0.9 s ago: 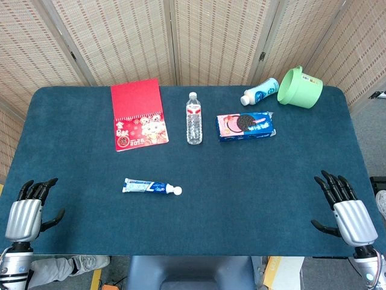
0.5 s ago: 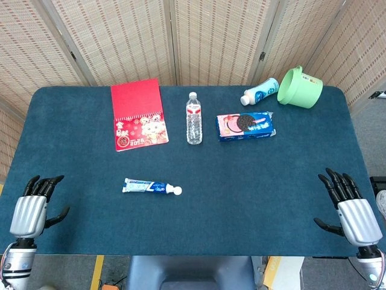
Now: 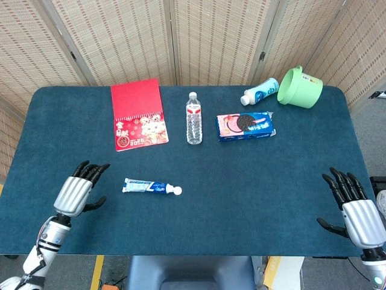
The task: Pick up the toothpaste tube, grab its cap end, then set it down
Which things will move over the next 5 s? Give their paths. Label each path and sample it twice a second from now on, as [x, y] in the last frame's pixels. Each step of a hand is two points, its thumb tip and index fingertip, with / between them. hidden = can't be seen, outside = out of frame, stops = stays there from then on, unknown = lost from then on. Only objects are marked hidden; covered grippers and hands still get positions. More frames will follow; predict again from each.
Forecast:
blue and white toothpaste tube: [151, 187] [151, 187] [151, 187] [151, 187] [151, 184] [156, 181] [171, 189] [180, 198] [183, 203] [180, 206] [173, 196]
left robot hand: [106, 197]/[110, 164] [130, 197]/[140, 172] [140, 196]/[148, 177] [145, 195]/[151, 179] [144, 192]/[149, 177] [148, 188]/[152, 175] [161, 196]/[166, 182] [170, 204]/[175, 189] [173, 209]/[179, 194] [172, 211]/[178, 197] [166, 202]/[170, 188]
right robot hand: [317, 219]/[322, 175] [320, 219]/[327, 175] [323, 219]/[330, 175] [324, 219]/[332, 175] [323, 219]/[330, 175] [308, 216]/[309, 172] [269, 209]/[256, 168] [232, 204]/[212, 169] [215, 205]/[188, 170] [211, 202]/[187, 168] [212, 214]/[195, 170]

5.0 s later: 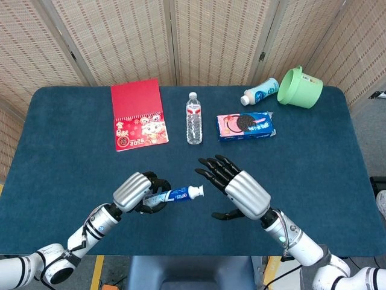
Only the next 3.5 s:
blue and white toothpaste tube: [173, 196] [181, 197] [183, 196] [184, 195] [183, 195] [176, 194] [166, 194] [163, 193]
left robot hand: [166, 202]/[170, 188] [175, 203]/[179, 189] [179, 202]/[183, 187] [180, 201]/[184, 186] [178, 200]/[183, 185] [170, 199]/[174, 185] [160, 198]/[165, 185] [144, 193]/[152, 168]
right robot hand: [212, 214]/[195, 170] [198, 224]/[186, 172] [191, 225]/[178, 172] [186, 224]/[173, 172] [183, 225]/[170, 173] [198, 223]/[186, 169] [220, 217]/[213, 163] [243, 209]/[241, 158]

